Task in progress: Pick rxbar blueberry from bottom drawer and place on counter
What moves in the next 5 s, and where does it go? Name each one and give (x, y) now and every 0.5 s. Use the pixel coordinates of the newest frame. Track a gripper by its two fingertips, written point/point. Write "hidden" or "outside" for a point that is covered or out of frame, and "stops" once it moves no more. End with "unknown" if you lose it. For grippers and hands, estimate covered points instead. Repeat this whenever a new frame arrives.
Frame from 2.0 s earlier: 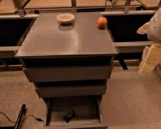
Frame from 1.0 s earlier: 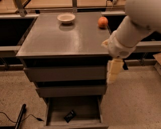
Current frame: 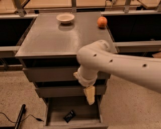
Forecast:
robot gripper: (74, 74)/(91, 104) (60, 86)/(83, 109) (58, 86)/(83, 106) (57, 94)/(81, 108) (60, 102)/(82, 114) (61, 103)/(82, 115) (62, 104)/(81, 117) (68, 104)/(82, 122) (71, 106)/(84, 125) (73, 106)/(84, 126) (74, 102)/(81, 125)

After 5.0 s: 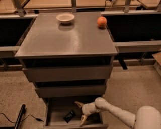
dark blue rxbar blueberry packet: (70, 116) (70, 116) (70, 116) (70, 116) (70, 116) (70, 116) (69, 114) (68, 115) (69, 113) (69, 110) (70, 110)
robot gripper: (74, 102)/(81, 125) (76, 101)/(78, 123) (76, 101)/(76, 122) (76, 102)/(74, 122) (75, 103)/(73, 122) (72, 104)/(71, 121) (69, 109)/(69, 117) (68, 110)/(68, 118) (68, 109)/(68, 116) (69, 106)/(69, 113) (70, 105)/(70, 113)

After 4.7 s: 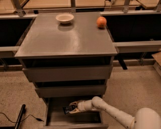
dark blue rxbar blueberry packet: (70, 109) (70, 110) (71, 110) (71, 109) (72, 102) (74, 93) (80, 78) (86, 62) (86, 53) (83, 47) (80, 43)
robot gripper: (69, 105)/(69, 112) (70, 105)/(70, 113) (71, 106)/(71, 114) (71, 104)/(72, 113) (72, 97)/(73, 106) (74, 88)/(75, 98) (79, 73)/(80, 83) (85, 56)/(85, 66) (86, 46)/(85, 56) (84, 41)/(83, 51) (81, 37)/(80, 46)

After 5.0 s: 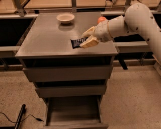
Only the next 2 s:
dark blue rxbar blueberry packet: (80, 43) (80, 39) (80, 39) (81, 42) (81, 45)
robot gripper: (81, 37)/(80, 46) (82, 34)/(78, 41) (84, 30)/(77, 41) (88, 25)/(76, 43) (91, 21)/(75, 45)

